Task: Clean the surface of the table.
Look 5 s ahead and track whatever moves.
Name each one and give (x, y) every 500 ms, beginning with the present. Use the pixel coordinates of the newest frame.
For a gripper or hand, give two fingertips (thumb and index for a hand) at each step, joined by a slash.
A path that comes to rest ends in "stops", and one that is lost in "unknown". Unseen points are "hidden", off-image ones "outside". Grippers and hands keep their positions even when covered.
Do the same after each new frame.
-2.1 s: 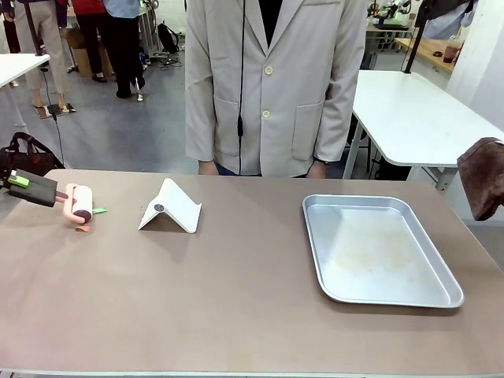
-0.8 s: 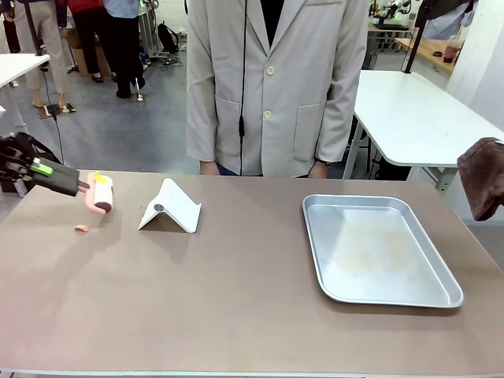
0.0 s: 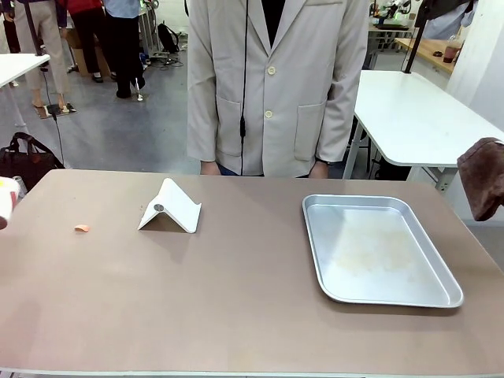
pink lint roller with black handle: (2, 202) (2, 213) (3, 213) (16, 216) (29, 219) (40, 219) (54, 216) (68, 211) (59, 194) (22, 164) (2, 151)
green paper scrap: hidden hidden hidden hidden hidden hidden (78, 221) (105, 222) (97, 207) (50, 174) (2, 166)
red paper scrap: (13, 198) (9, 211) (18, 209) (41, 214) (62, 219) (70, 223) hidden hidden (79, 192) (38, 160) hidden
yellow paper scrap: (1, 183) hidden (2, 195) (26, 200) (47, 205) (67, 209) (83, 211) hidden hidden hidden hidden
robot's left gripper: outside outside outside outside outside (0, 206)/outside (16, 204)/(11, 211) (40, 202)/(35, 208) (30, 182)/(28, 190) outside outside

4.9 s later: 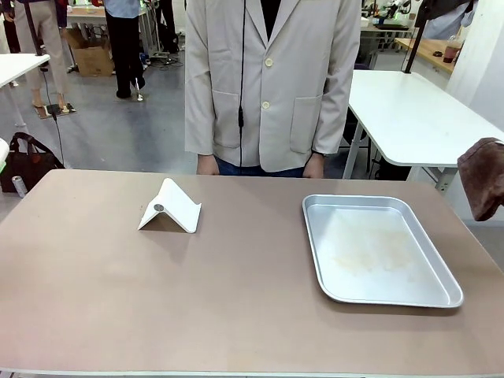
pink lint roller with black handle: (2, 151) hidden (2, 158) (2, 158) (2, 158) (2, 157) (22, 155) (68, 156) (115, 157) (134, 160) (147, 165)
brown cloth: (484, 176) (484, 176) (484, 176) (484, 176) (484, 176) (482, 175) (451, 174) (376, 181) (302, 188) (280, 195) (272, 201)
green paper scrap: (2, 166) hidden (3, 171) (3, 171) (3, 171) (7, 169) (36, 167) (97, 170) (157, 173) (178, 178) (189, 185)
red paper scrap: hidden hidden hidden hidden hidden hidden hidden hidden (150, 154) (160, 160) (172, 166)
robot's left gripper: outside outside outside outside outside outside outside outside (69, 141)/(69, 150) (113, 148)/(110, 156) (116, 151)/(113, 159)
robot's right gripper: (502, 163)/outside (502, 163)/outside (502, 163)/outside (502, 163)/outside (502, 163)/outside (502, 163)/outside (471, 152)/(474, 147) (386, 143)/(387, 139) (303, 165)/(303, 161) (278, 188)/(278, 184) (280, 188)/(279, 184)

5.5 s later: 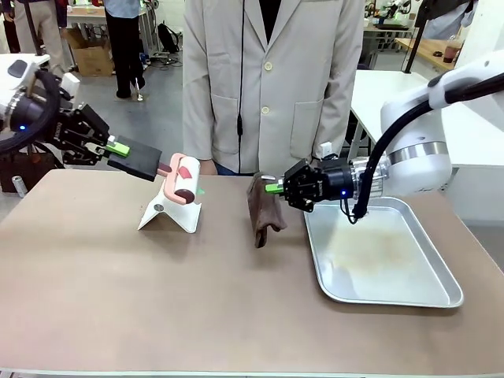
pink lint roller with black handle: (159, 169) (170, 182) (171, 189) (168, 191) (171, 195) stops
brown cloth: (265, 208) (257, 218) (255, 226) (258, 233) (259, 235) (260, 235) (260, 235) (261, 235) (262, 235) stops
green paper scrap: (200, 191) (203, 206) (201, 215) hidden hidden hidden hidden hidden hidden hidden hidden
red paper scrap: (184, 172) (191, 187) (190, 196) (187, 198) (195, 203) (198, 206) (201, 207) stops
hand on the right: (304, 178)/(310, 185) (311, 181)/(317, 188) (315, 182)/(320, 189) (313, 182)/(319, 189) (313, 181)/(318, 188) (313, 180)/(318, 187) (312, 179)/(317, 186) stops
robot's left gripper: (128, 154)/(125, 161) (148, 165)/(143, 171) (152, 169)/(146, 174) (151, 170)/(145, 174) (156, 175)/(149, 179) (158, 176)/(152, 180) (161, 177)/(154, 181) (162, 177)/(155, 180) (165, 172)/(139, 185) (164, 175)/(137, 186) (157, 161)/(128, 175)
robot's right gripper: (267, 194)/(267, 190) (256, 208)/(255, 205) (254, 212)/(252, 209) (262, 219)/(259, 217) (263, 225)/(260, 222) (264, 226)/(261, 223) (265, 226)/(262, 224) (265, 226)/(262, 224) (279, 232)/(255, 213) (276, 232)/(256, 215) (282, 223)/(257, 205)

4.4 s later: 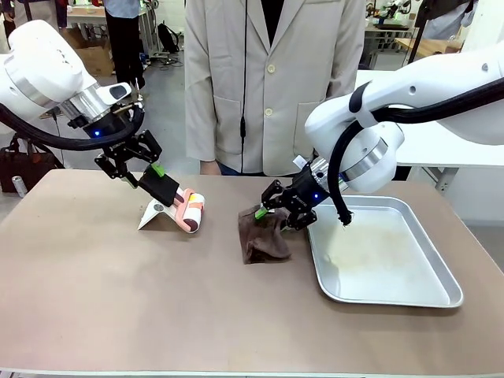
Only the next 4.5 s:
robot's left gripper: (163, 176)/(140, 187) (160, 164)/(131, 178) (125, 145)/(102, 165) (50, 154)/(51, 187) outside/(11, 212) outside outside stops
robot's right gripper: (274, 231)/(257, 217) (281, 226)/(256, 207) (298, 205)/(272, 185) (317, 195)/(305, 162) (362, 189)/(371, 147) (414, 177)/(433, 134) stops

